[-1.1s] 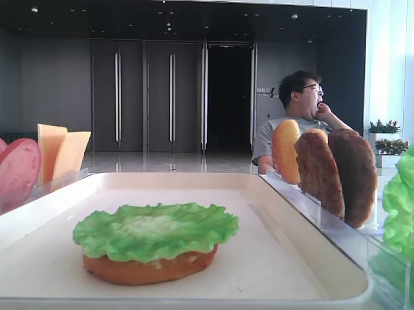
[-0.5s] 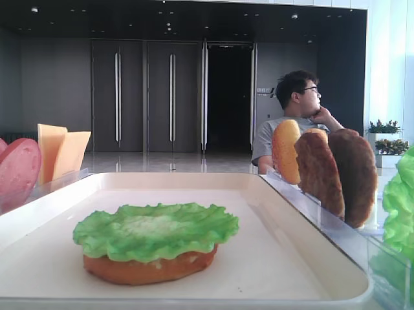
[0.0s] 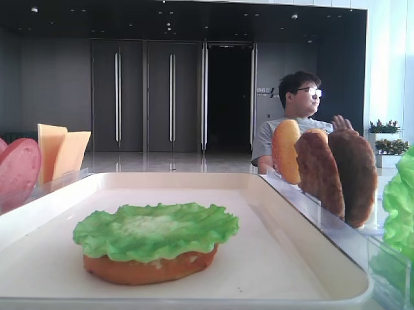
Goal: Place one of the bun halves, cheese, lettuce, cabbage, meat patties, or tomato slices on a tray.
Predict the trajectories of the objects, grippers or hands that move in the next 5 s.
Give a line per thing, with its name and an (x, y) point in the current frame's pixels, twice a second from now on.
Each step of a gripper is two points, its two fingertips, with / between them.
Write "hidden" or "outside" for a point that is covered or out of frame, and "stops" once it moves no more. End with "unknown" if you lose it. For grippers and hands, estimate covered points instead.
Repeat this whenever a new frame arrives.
red tomato slice: (15, 176) (15, 176) (15, 176) (15, 176) (15, 176) (14, 177) (16, 164) (24, 102) (34, 93) (48, 115) (160, 154)
robot's left gripper: outside outside outside (2, 119)/(39, 117) (10, 143)/(46, 143) (13, 175)/(49, 177) (10, 176)/(21, 177) (38, 89)/(46, 89) outside (40, 103)/(48, 98) (155, 140)/(160, 135)

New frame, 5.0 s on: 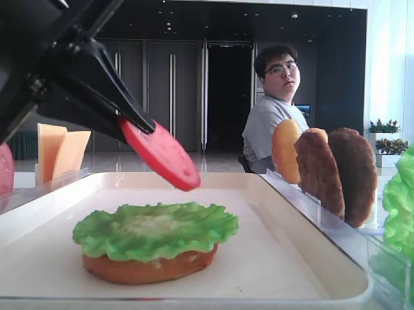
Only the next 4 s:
red tomato slice: (160, 154) (177, 185) (168, 198) (160, 212) (151, 225) stops
robot's left gripper: (155, 140)/(160, 135) (174, 177)/(179, 171) (154, 220)/(200, 165) (74, 215)/(144, 155) outside outside stops

